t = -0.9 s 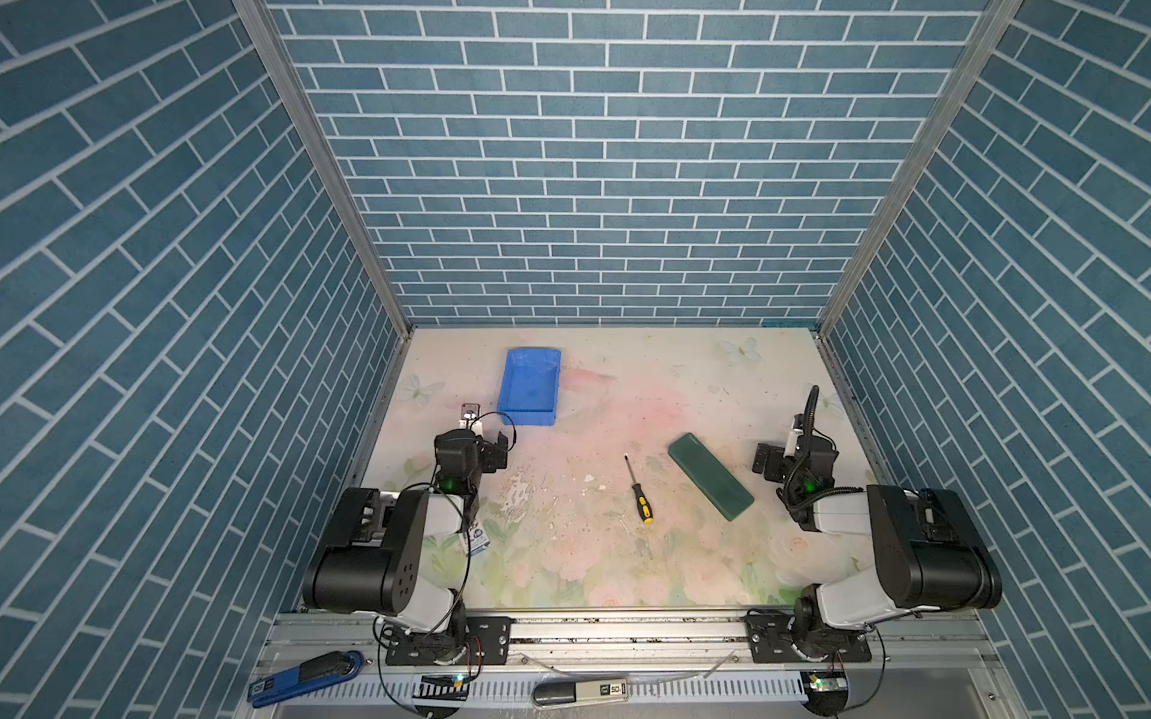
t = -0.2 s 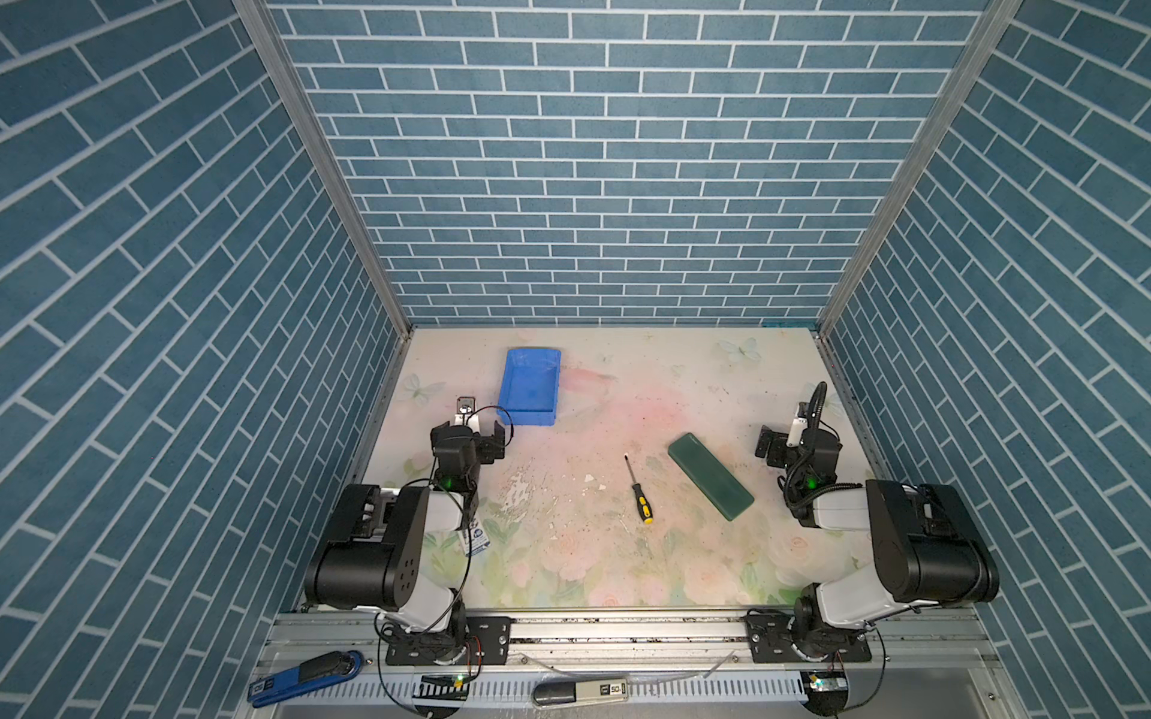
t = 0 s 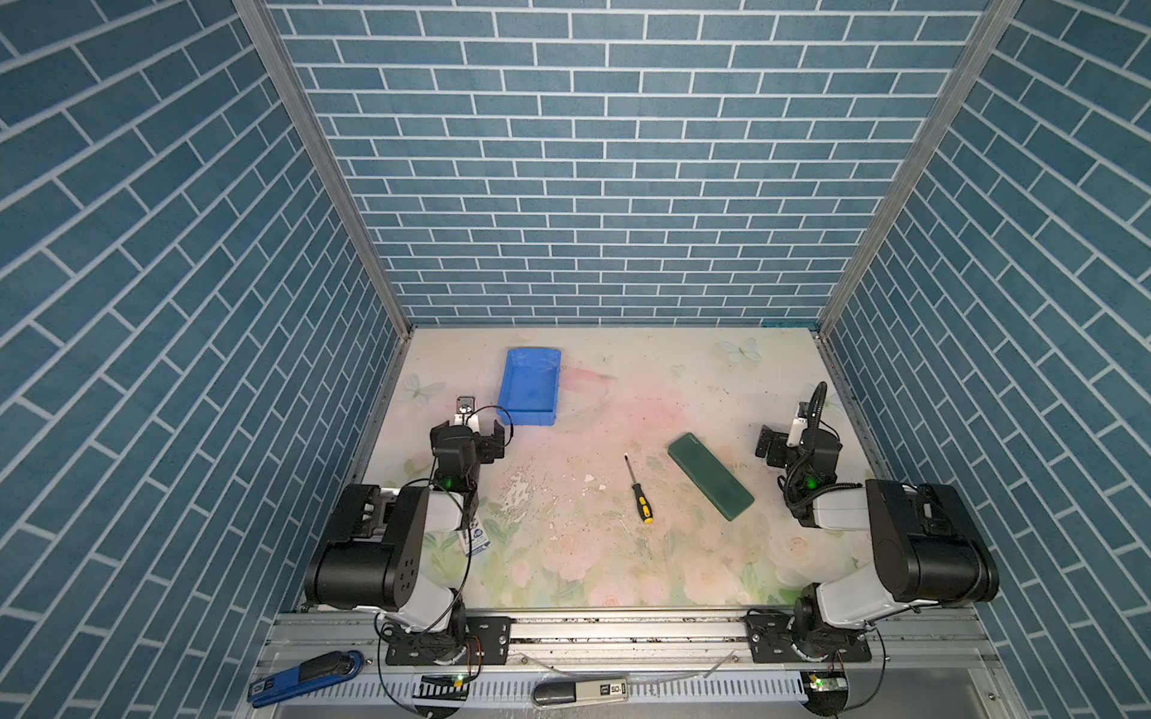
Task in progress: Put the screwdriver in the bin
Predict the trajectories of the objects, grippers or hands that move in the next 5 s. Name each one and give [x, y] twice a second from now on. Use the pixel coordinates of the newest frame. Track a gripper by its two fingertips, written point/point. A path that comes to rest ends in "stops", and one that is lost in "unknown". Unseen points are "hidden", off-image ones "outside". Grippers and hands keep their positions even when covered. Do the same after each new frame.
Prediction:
black and yellow screwdriver: [638, 491] [638, 491] [638, 491] [638, 491] [638, 491] [638, 491] [638, 491] [637, 492] [628, 473] [620, 453] [596, 429]
left gripper: [441, 426]/[500, 424] [436, 416]/[497, 413] [457, 419]/[515, 415] [516, 441]/[568, 437] [575, 464]/[620, 459] [593, 484]/[658, 480] [610, 500]/[660, 502] [628, 507]/[646, 507] [619, 489]/[637, 489] [611, 471]/[629, 471] [588, 445]/[605, 445]
right gripper: [763, 428]/[822, 428] [768, 418]/[828, 423] [763, 424]/[818, 435] [740, 455]/[784, 472] [718, 486]/[751, 508] [705, 498]/[737, 528] [705, 502]/[739, 532] [705, 501]/[739, 532] [703, 493]/[735, 525] [700, 485]/[731, 517] [676, 465]/[706, 497]

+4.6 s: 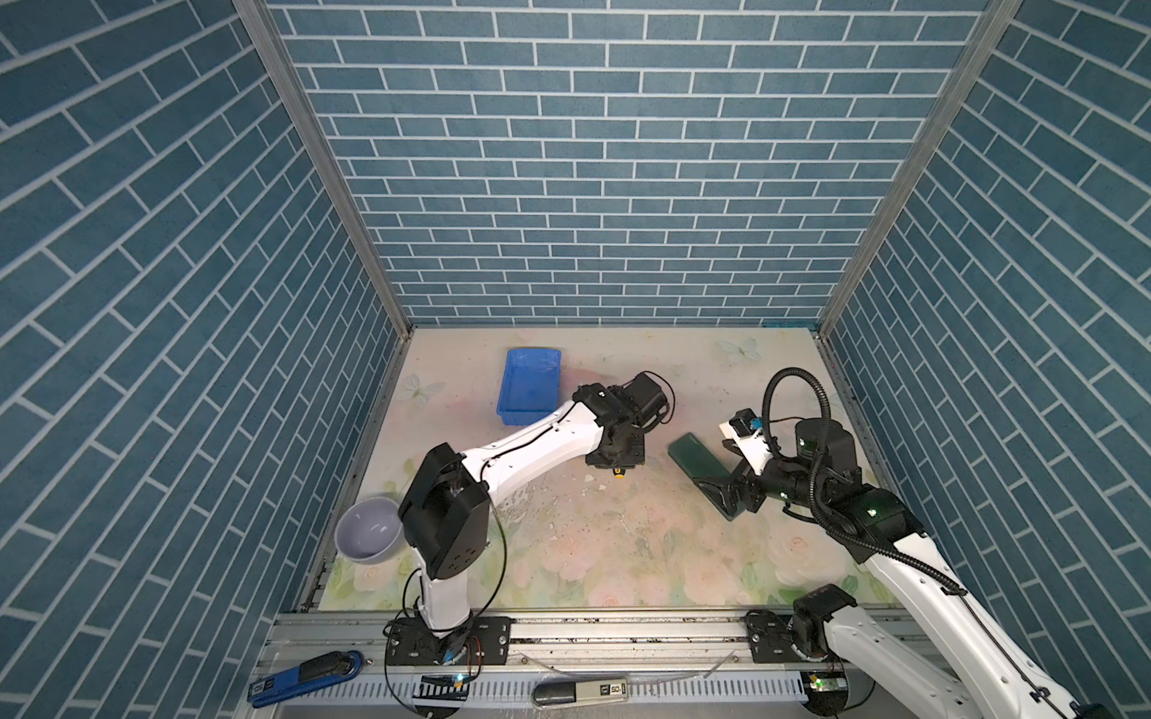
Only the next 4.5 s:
black and yellow screwdriver: [619, 449] [591, 424] [563, 398] [541, 379] [541, 385] [539, 388] stops
left gripper: [610, 467]/[628, 467] [583, 439]/[599, 439] [556, 411]/[571, 411] [534, 390]/[549, 390] [534, 396]/[553, 396] [507, 398]/[545, 397] [474, 399]/[533, 397] [453, 421]/[518, 421] [442, 435]/[504, 433] [435, 430]/[495, 428]
right gripper: [700, 484]/[730, 516] [670, 461]/[701, 492] [640, 439]/[671, 468] [615, 421]/[646, 449] [608, 421]/[640, 449] [632, 413]/[666, 442] [664, 404]/[700, 432] [710, 406]/[763, 413] [755, 415]/[813, 419] [761, 426]/[820, 428]

